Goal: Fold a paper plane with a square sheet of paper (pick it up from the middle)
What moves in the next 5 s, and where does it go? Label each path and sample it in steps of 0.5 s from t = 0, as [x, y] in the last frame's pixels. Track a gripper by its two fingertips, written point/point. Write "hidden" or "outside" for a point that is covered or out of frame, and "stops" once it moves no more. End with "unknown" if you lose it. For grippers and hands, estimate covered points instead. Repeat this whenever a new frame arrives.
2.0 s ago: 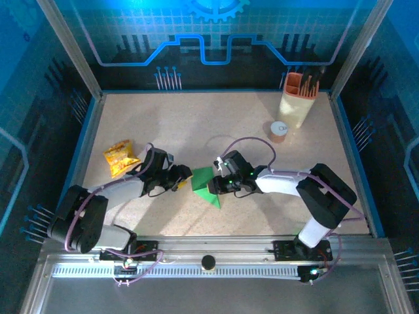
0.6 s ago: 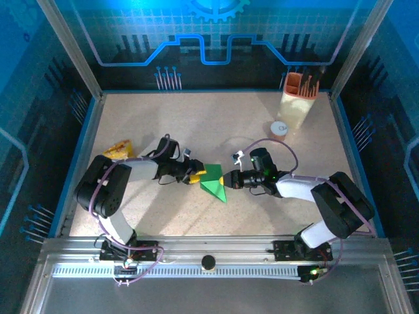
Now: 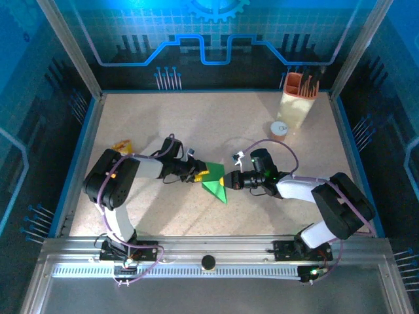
robot's right gripper: [221, 182]/[221, 182] [223, 182]/[223, 182] [224, 181]/[228, 181] [244, 162]/[253, 160] [218, 201]/[225, 192] [214, 194]/[220, 188] [215, 192]/[219, 188] [213, 192]/[217, 188] [213, 193]/[217, 188] [216, 191]/[220, 187] [217, 190]/[220, 187]

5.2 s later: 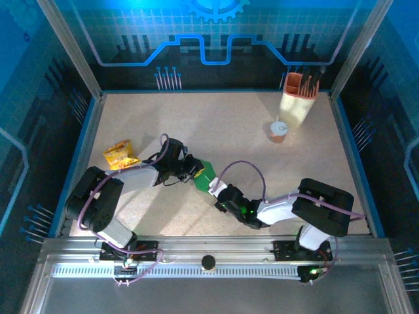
robot's left gripper: [203, 170]/[204, 169] [202, 172]/[205, 168] [203, 170]/[204, 170] [203, 170]/[204, 170] [203, 170]/[204, 170] [203, 170]/[204, 169] [195, 174]/[204, 165] [190, 171]/[200, 161] [190, 172]/[199, 164] [195, 170]/[198, 168] [199, 179]/[200, 177]

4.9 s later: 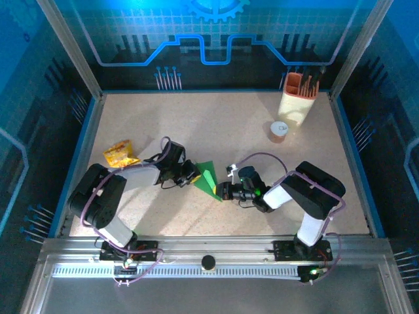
robot's left gripper: [198, 177]/[200, 175] [199, 181]/[200, 180] [199, 181]/[200, 180] [199, 177]/[201, 175] [207, 174]/[208, 174] [210, 176]/[211, 176] [205, 179]/[206, 179] [202, 183]/[202, 182] stops

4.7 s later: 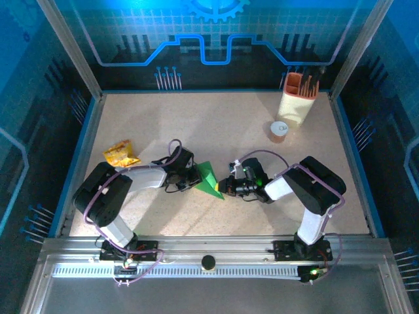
robot's left gripper: [199, 182]/[200, 181] [199, 182]/[200, 181] [199, 180]/[200, 179] [199, 178]/[201, 177] [199, 177]/[201, 176] [199, 176]/[201, 175] [201, 175]/[203, 174] [202, 172]/[203, 171] [202, 171]/[204, 170] stops

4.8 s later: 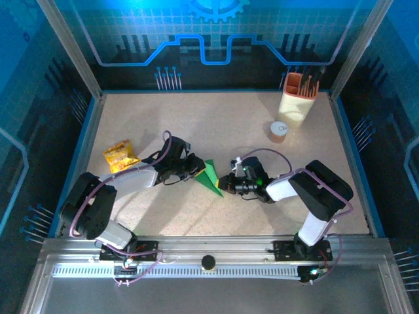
robot's left gripper: [204, 169]/[205, 167] [203, 169]/[205, 167] [203, 168]/[205, 167] [203, 168]/[205, 167] [203, 168]/[204, 167] [204, 169]/[205, 168] [203, 177]/[204, 176] [202, 180]/[203, 180] stops

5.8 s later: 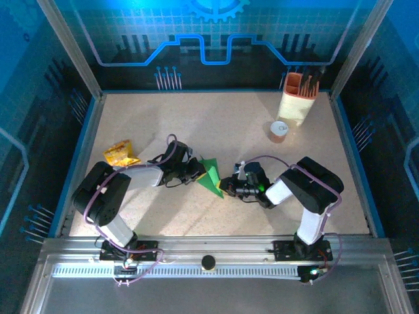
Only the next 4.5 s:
robot's left gripper: [205, 173]/[206, 172] [213, 172]/[213, 171] stops
robot's right gripper: [218, 186]/[218, 186] [218, 186]/[219, 186] [218, 186]/[219, 186] [218, 186]/[219, 186] [218, 186]/[219, 186] [218, 186]/[219, 186] [219, 184]/[222, 186] [221, 191]/[223, 191] stops

